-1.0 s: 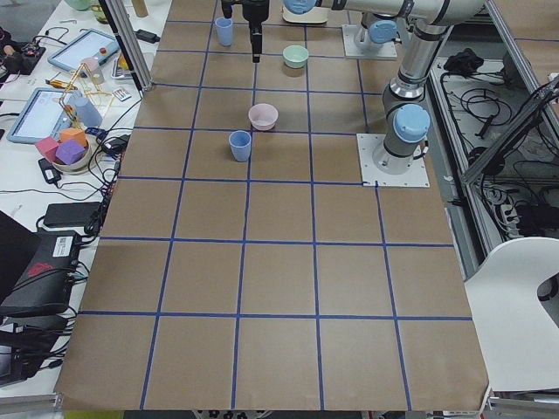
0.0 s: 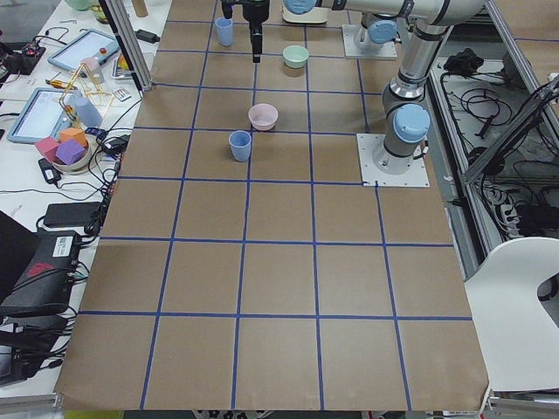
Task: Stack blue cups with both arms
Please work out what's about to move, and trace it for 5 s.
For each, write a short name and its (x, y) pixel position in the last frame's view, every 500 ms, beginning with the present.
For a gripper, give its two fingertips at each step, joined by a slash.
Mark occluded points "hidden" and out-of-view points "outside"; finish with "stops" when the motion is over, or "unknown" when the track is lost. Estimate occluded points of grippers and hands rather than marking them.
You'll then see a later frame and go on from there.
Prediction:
blue cup: (240, 146) (240, 146) (240, 146) (240, 146) (238, 139) (234, 123) (229, 108) (224, 96) (218, 85) (214, 76) (216, 76)
right gripper: (256, 62)/(257, 58) (250, 87)/(250, 82) (242, 118)/(242, 113) (239, 136)/(239, 131) (237, 133)/(237, 127) (233, 115)/(233, 111) (228, 96)/(228, 94) (223, 85)/(223, 83) (218, 75)/(218, 72) (213, 67)/(213, 64) (216, 68)/(216, 64)

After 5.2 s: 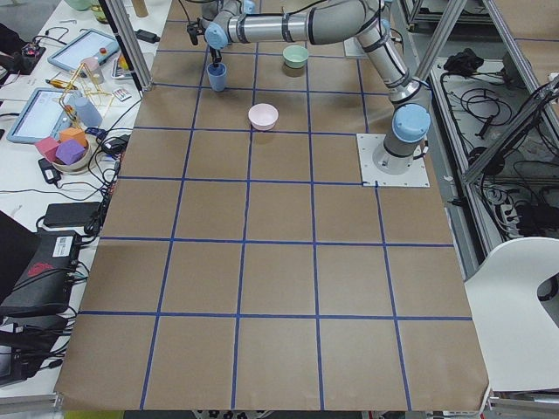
blue cup: hidden hidden hidden (219, 38) (220, 48) (217, 51) (213, 53) (213, 56) (214, 60) stops
left gripper: outside outside outside (219, 31)/(219, 28) (220, 40)/(220, 37) (217, 43)/(217, 40) (214, 45)/(214, 43) (213, 41)/(213, 38) (212, 34)/(212, 31) (211, 26)/(211, 23) outside
right gripper: (217, 68)/(217, 64) (221, 63)/(221, 58) (233, 57)/(233, 53) (259, 52)/(259, 47) (255, 62)/(256, 58) (256, 64)/(256, 60) stops

